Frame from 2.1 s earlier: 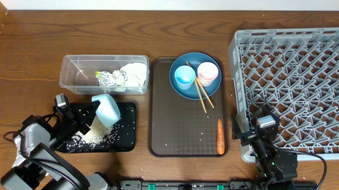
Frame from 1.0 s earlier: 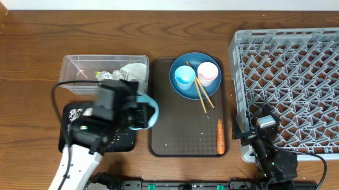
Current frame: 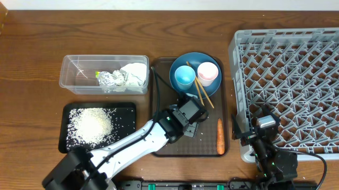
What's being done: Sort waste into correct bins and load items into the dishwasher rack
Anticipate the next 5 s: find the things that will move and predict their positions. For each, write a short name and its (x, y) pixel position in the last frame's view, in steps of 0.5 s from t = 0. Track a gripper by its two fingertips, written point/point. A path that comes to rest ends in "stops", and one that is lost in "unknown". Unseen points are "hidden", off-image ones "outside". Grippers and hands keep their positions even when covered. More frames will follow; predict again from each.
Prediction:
orange carrot: (220, 137) (220, 137) hidden hidden (217, 137) (209, 139) hidden hidden hidden hidden hidden
robot's left gripper: (178, 118)/(195, 123) (205, 125)/(219, 130) (214, 135)/(227, 139) (212, 136)/(223, 139) (205, 135)/(217, 138) (208, 138)/(225, 142) (203, 142)/(219, 145) (203, 144)/(210, 145) (200, 139)/(207, 140) (136, 129)/(143, 128) (111, 130)/(117, 127)

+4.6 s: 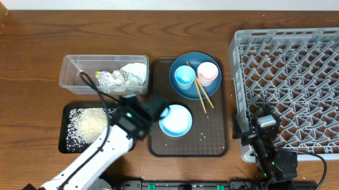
robot's left gripper: (129, 126)/(135, 125) (110, 131)/(117, 129) (109, 134)/(121, 130) (134, 94)/(152, 91) (105, 78)/(126, 71) (94, 83)/(120, 72) (96, 83)/(121, 71) stops
robot's right gripper: (233, 114)/(261, 106) (233, 114)/(261, 106) (233, 114)/(261, 106) (233, 114)/(261, 106) (232, 114)/(260, 106) (238, 101)/(268, 92) (228, 66)/(243, 63) (197, 89)/(211, 85) (194, 100)/(206, 95) (198, 97)/(202, 95) (197, 100)/(199, 99)

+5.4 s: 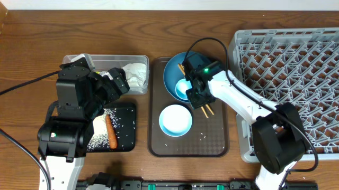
wooden chopstick: (197, 89) (204, 87) (234, 78) (251, 86) (249, 101) stops
wooden chopstick: (193, 91) (194, 91) (194, 90) (194, 90) (194, 90) (194, 90) (194, 90) (197, 92) (207, 75) (230, 67) (250, 67)
robot's right gripper: (199, 102)/(199, 102) (204, 98)/(204, 98) (242, 85)/(242, 85) (252, 87)/(253, 87) (243, 89)/(257, 88) (202, 97)/(212, 94) (201, 109)/(208, 107) (206, 112)/(206, 112) (213, 98)/(213, 98) (254, 88)/(254, 88) (253, 94)/(253, 94)

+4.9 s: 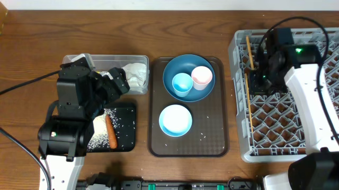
wooden chopstick: (251, 64) (247, 77) (247, 81) stops
light blue cup: (182, 84) (182, 84) (182, 84) (182, 84) (182, 84) (182, 84) (182, 84) (183, 83) (190, 77) (197, 71) (202, 72)
robot's left gripper: (98, 82)/(123, 71) (98, 82)/(123, 71) (98, 82)/(123, 71) (98, 80)/(123, 69) (133, 78)/(146, 73) (169, 84)/(181, 81) (169, 88)/(176, 85) (171, 85)/(172, 85) (163, 68)/(163, 68) (183, 72)/(183, 72) (190, 76)/(190, 76)
robot's right gripper: (254, 92)/(254, 92) (250, 101)/(252, 101) (244, 103)/(256, 103) (235, 87)/(246, 87) (234, 86)/(244, 86) (234, 87)/(244, 87) (234, 87)/(245, 87) (232, 87)/(246, 88) (218, 84)/(229, 81) (221, 80)/(219, 67) (207, 84)/(204, 71)

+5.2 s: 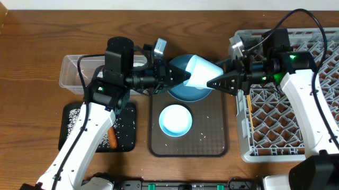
light blue cup: (203, 73) (212, 71) (262, 70) (268, 90) (262, 97) (256, 97) stops
pink cup: (202, 77) (202, 77) (202, 77) (202, 77) (202, 77) (202, 77) (202, 77) (203, 77) (199, 63) (207, 68) (216, 74)
robot's left gripper: (189, 76)/(190, 75) (178, 78)/(184, 75) (152, 89)/(160, 86) (147, 91)/(155, 89) (146, 92)/(155, 89) (146, 89)/(158, 86) (185, 71)/(197, 71) (192, 78)/(196, 77) (189, 66)/(190, 66) (194, 69)/(195, 69) (205, 76)/(205, 76)
robot's right gripper: (207, 82)/(205, 72) (217, 78)/(220, 71) (260, 78)/(274, 78) (263, 93)/(278, 95) (257, 99)/(271, 101) (253, 96)/(279, 100) (261, 84)/(290, 89) (261, 86)/(290, 91) (249, 84)/(274, 86) (237, 83)/(245, 70) (226, 87)/(231, 69)

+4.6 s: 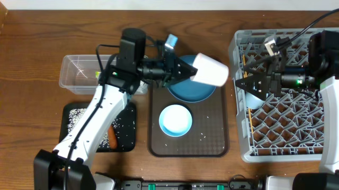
pink cup: (210, 70) (217, 75) (216, 72) (239, 69) (277, 71) (281, 67) (267, 70) (266, 72) hidden (266, 71) (266, 71)
robot's left gripper: (198, 73)/(198, 73) (205, 76)/(205, 76) (204, 77)/(205, 75) (196, 88)/(199, 86) (179, 94)/(184, 92) (177, 92)/(181, 91) (176, 92)/(181, 91) (173, 91)/(181, 89) (157, 90)/(167, 88) (154, 117)/(165, 118) (154, 124)/(162, 124)
robot's right gripper: (236, 83)/(243, 68) (222, 88)/(227, 71) (221, 83)/(222, 74) (239, 76)/(246, 71) (284, 76)/(299, 80) (273, 68)/(288, 70) (263, 72)/(276, 74) (259, 67)/(286, 70) (258, 68)/(288, 70) (243, 90)/(271, 90) (238, 100)/(264, 101)

